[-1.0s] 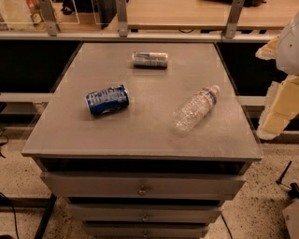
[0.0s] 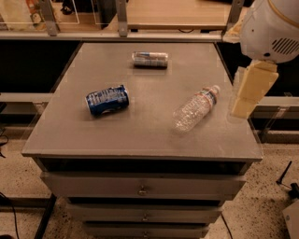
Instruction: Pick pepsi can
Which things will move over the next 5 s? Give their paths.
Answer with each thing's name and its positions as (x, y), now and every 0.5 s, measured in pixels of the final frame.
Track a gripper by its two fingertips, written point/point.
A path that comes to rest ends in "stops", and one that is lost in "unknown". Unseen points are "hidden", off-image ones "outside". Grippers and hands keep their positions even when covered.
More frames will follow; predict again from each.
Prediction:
blue Pepsi can: (107, 100) (107, 100) (107, 100) (107, 100) (107, 100) (107, 100) (107, 100) (107, 100) (107, 100) (108, 101) (110, 93)
robot gripper with yellow fingers: (235, 119)/(225, 39) (192, 106)/(180, 25) (153, 100)/(144, 22) (138, 106)/(128, 35) (122, 112)/(111, 48) (110, 117)/(99, 58) (106, 120)/(96, 65) (103, 123)/(96, 72) (102, 124)/(96, 83) (102, 122)/(98, 90) (103, 111)/(100, 85)

